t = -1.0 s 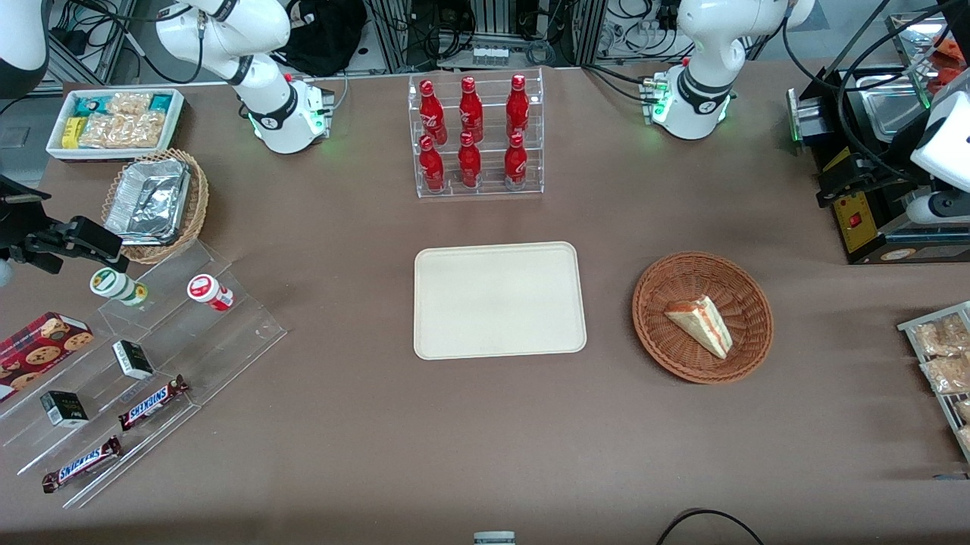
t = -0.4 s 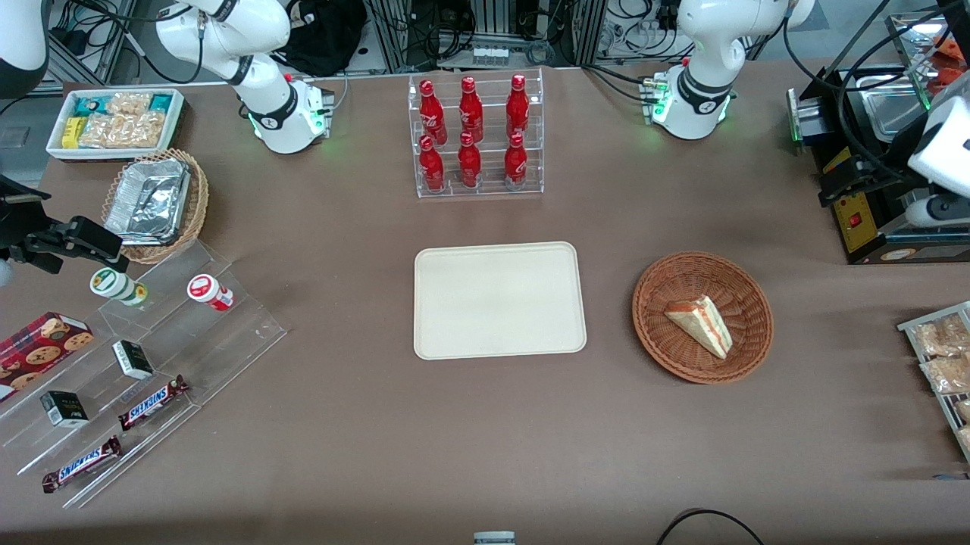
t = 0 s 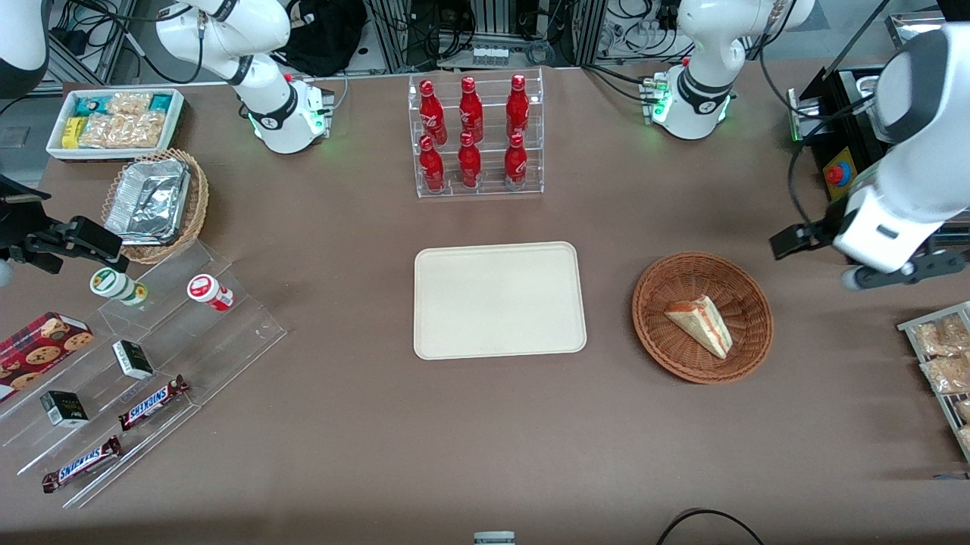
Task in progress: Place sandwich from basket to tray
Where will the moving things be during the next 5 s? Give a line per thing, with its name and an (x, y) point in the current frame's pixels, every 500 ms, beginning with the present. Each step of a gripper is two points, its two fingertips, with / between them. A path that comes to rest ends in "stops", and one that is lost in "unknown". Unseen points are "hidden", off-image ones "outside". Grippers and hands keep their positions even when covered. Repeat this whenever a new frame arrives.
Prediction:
triangular sandwich: (700, 324) (700, 324) (700, 324) (700, 324) (701, 326) (709, 324) (701, 315) (622, 306) (537, 299) (511, 296) (505, 294)
gripper: (778, 254)/(834, 243) (734, 286)/(780, 270) (708, 308)/(740, 281) (696, 320)/(721, 291) (688, 323)/(708, 300) (699, 317)/(704, 312) (708, 302)/(713, 297) (604, 276)/(611, 273) (523, 274)/(529, 273) (484, 273)/(490, 272) (488, 276)/(494, 276)

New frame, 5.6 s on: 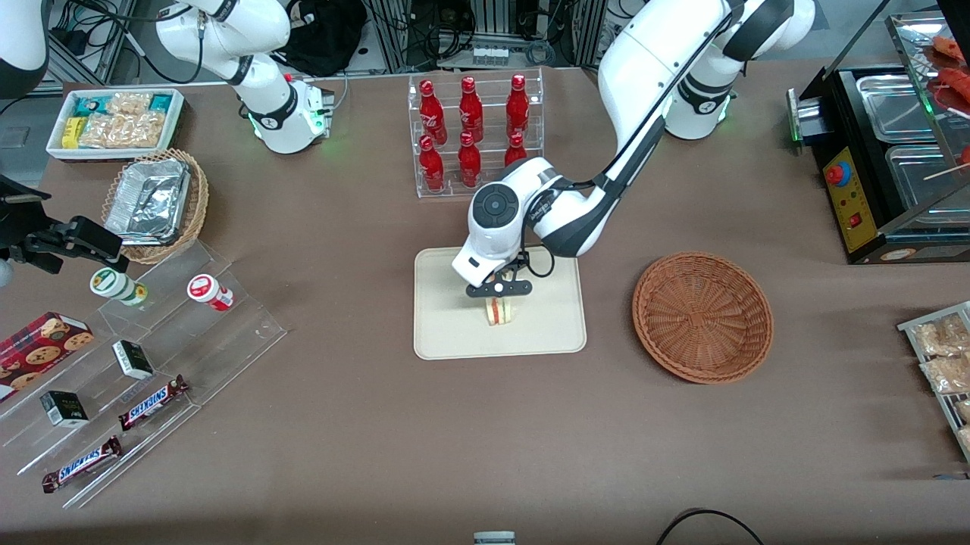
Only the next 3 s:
gripper: (491, 274)/(502, 273) (484, 273)/(524, 268) (559, 272)/(606, 254) (682, 246)/(733, 219) (768, 221)/(824, 197) (800, 206)/(859, 189) (815, 201)/(880, 194)

